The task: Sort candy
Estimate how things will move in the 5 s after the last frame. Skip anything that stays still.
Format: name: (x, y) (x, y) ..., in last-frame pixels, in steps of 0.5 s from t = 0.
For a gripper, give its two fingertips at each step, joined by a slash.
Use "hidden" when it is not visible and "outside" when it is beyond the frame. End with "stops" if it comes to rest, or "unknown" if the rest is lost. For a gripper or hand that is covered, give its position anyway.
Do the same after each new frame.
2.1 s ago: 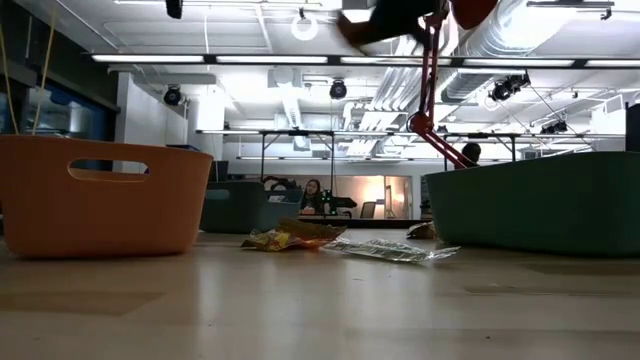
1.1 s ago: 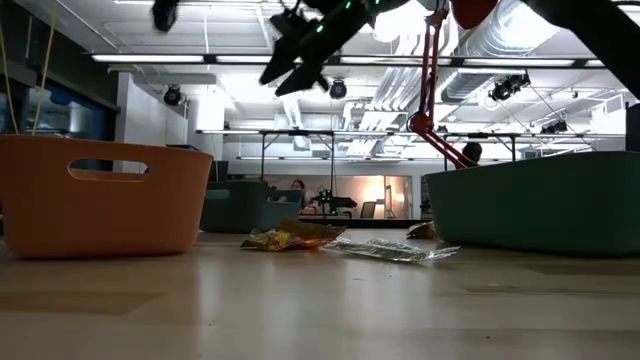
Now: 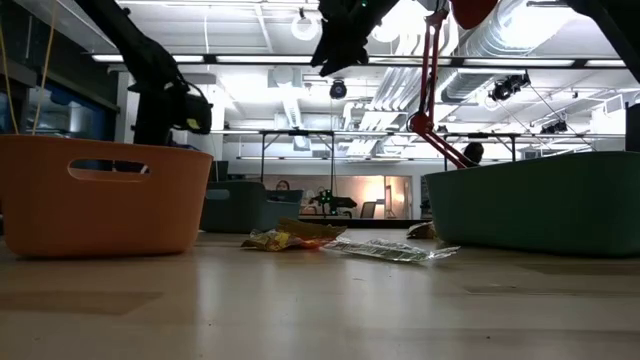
dark grey basket: (250, 207) (250, 207) (250, 207) (250, 207) (250, 207) (250, 207) (242, 207) (233, 207) stops
robot's left gripper: (135, 199)/(151, 203) (129, 199)/(146, 200) (115, 217)/(132, 215) (126, 225)/(128, 225) (156, 172)/(156, 172) (162, 186)/(169, 185) (146, 214)/(165, 217) (145, 213)/(147, 213) (194, 143)/(194, 143) (240, 146)/(248, 140) (269, 70)/(277, 51)
robot's right gripper: (311, 64)/(319, 74) (329, 73)/(335, 84) (331, 73)/(338, 84) (327, 69)/(334, 81) (332, 55)/(338, 69) (328, 47)/(335, 61) (331, 49)/(337, 64) (332, 51)/(339, 66) (332, 51)/(339, 66) (333, 52)/(339, 66) (349, 25)/(346, 51)

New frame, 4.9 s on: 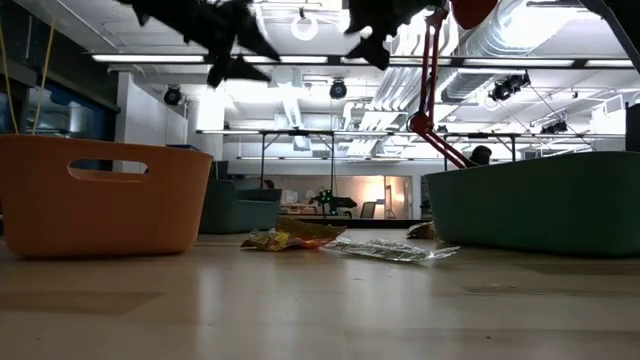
orange basket: (102, 196) (102, 196) (102, 196) (102, 196) (102, 196) (102, 196) (102, 196) (90, 196) stops
gold and orange wrapped candy: (294, 235) (294, 235) (294, 235) (301, 240) (249, 114) (203, 225) (203, 225) (203, 225) (205, 227) (209, 201) (221, 152)
robot's left gripper: (270, 80)/(280, 63) (253, 41)/(257, 17) (255, 5)/outside outside outside outside outside outside outside outside outside
robot's right gripper: (345, 33)/(345, 56) (329, 81)/(326, 110) (307, 163)/(311, 173) (292, 250)/(300, 242) (248, 109)/(253, 111) (228, 95)/(241, 106) (213, 176)/(222, 177) (201, 209)/(211, 203) (195, 207)/(205, 201) (210, 231)/(212, 231) (218, 89)/(218, 89)

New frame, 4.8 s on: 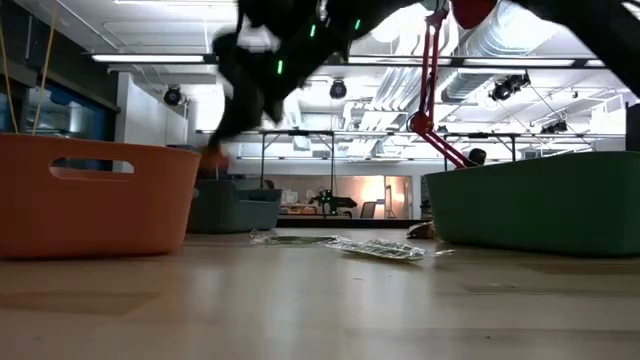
dark grey basket: (228, 207) (228, 207) (228, 207) (228, 207) (228, 207) (228, 207) (228, 207) (228, 207) (228, 207) (229, 207) (243, 207)
gold and orange wrapped candy: (212, 160) (234, 140) hidden hidden hidden hidden hidden hidden hidden hidden hidden
bronze-wrapped candy: (424, 231) (424, 231) (426, 232) (428, 233) (429, 233) (270, 105) hidden hidden hidden hidden hidden
robot's left gripper: outside outside outside outside outside outside outside outside (191, 117)/(191, 117) (187, 185)/(187, 185) (218, 193)/(218, 193)
robot's right gripper: (211, 143)/(211, 143) (227, 112)/(230, 114) (273, 138)/(289, 142) (409, 221)/(418, 217) (421, 242)/(424, 238) (262, 104)/(263, 105) (241, 76)/(256, 91) (268, 93)/(284, 104) (316, 74)/(327, 82) (336, 68)/(337, 68) (395, 17)/(395, 17)

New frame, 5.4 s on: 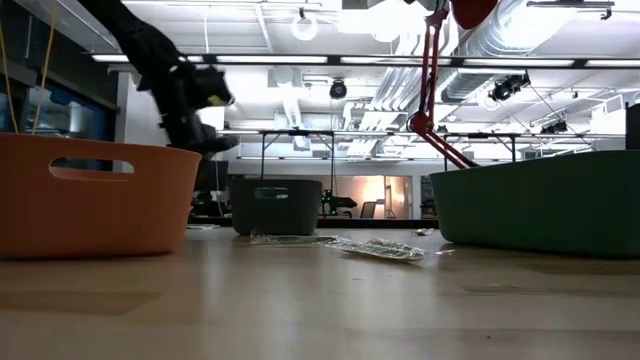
silver-wrapped candy: (194, 227) (194, 227) (194, 226) (194, 225) (242, 147) hidden hidden hidden hidden hidden hidden
silver-wrapped candy: (385, 247) (385, 247) (385, 247) (385, 247) (385, 247) (385, 247) (385, 247) (385, 247) (380, 246) (376, 230) (309, 127)
robot's left gripper: (207, 190)/(207, 190) (184, 198)/(189, 197) (171, 226)/(190, 227) (179, 226)/(181, 227) (229, 145)/(229, 145) (266, 151)/(274, 145) (291, 101)/(298, 79) outside outside outside outside
robot's right gripper: (405, 2)/(406, 2) (404, 16)/(404, 16) (404, 16)/(404, 16) (403, 15)/(403, 15) (397, 11)/(397, 11) (392, 8)/(392, 8) outside (361, 107)/(372, 129) (368, 236)/(389, 236) (374, 251)/(376, 250) (290, 101)/(290, 101)

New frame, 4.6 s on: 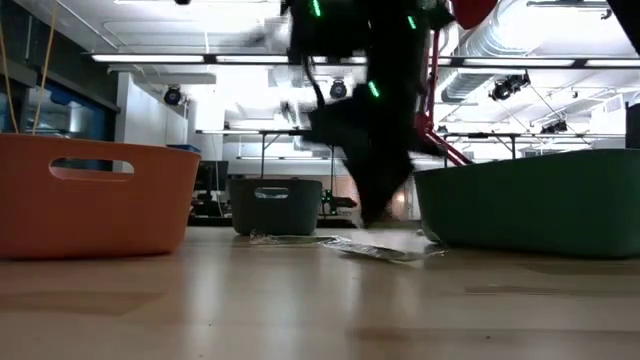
silver-wrapped candy: (375, 226) (292, 102) (279, 77) (176, 64) hidden hidden hidden hidden hidden hidden hidden
robot's left gripper: outside outside (208, 13)/outside (166, 46)/(176, 24) (167, 42)/(177, 20) (167, 47)/(175, 27) (173, 50)/(183, 31) (191, 38)/(200, 17) (192, 39)/(201, 18) (192, 37)/(201, 15) (189, 27)/(196, 4)
robot's right gripper: (367, 227)/(369, 226) (278, 96)/(278, 96) (265, 76)/(265, 76) (153, 22)/(153, 22) (122, 25)/(137, 56) (263, 116)/(274, 121) (290, 181)/(297, 182) (282, 198)/(285, 196) (287, 205)/(289, 202) (294, 205)/(294, 205) (288, 142)/(288, 142)

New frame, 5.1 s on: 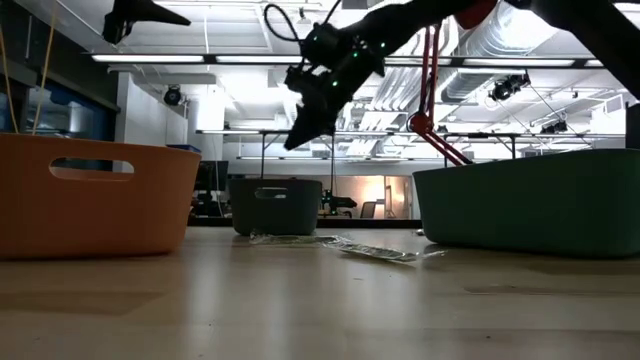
silver-wrapped candy: hidden hidden hidden (281, 175) hidden hidden hidden (264, 141) (173, 88) hidden hidden
robot's left gripper: (190, 24)/(197, 1) (192, 20)/outside (192, 20)/outside (192, 20)/outside (192, 20)/outside (192, 18)/outside (192, 18)/outside (192, 18)/outside (196, 10)/outside (194, 3)/outside outside
robot's right gripper: (286, 147)/(286, 148) (264, 189)/(279, 192) (278, 222)/(293, 221) (282, 162)/(282, 162) (256, 122)/(256, 122) (273, 188)/(284, 191) (276, 230)/(290, 231) (284, 153)/(285, 153) (185, 96)/(185, 97) (116, 85)/(132, 119) (255, 93)/(266, 114)

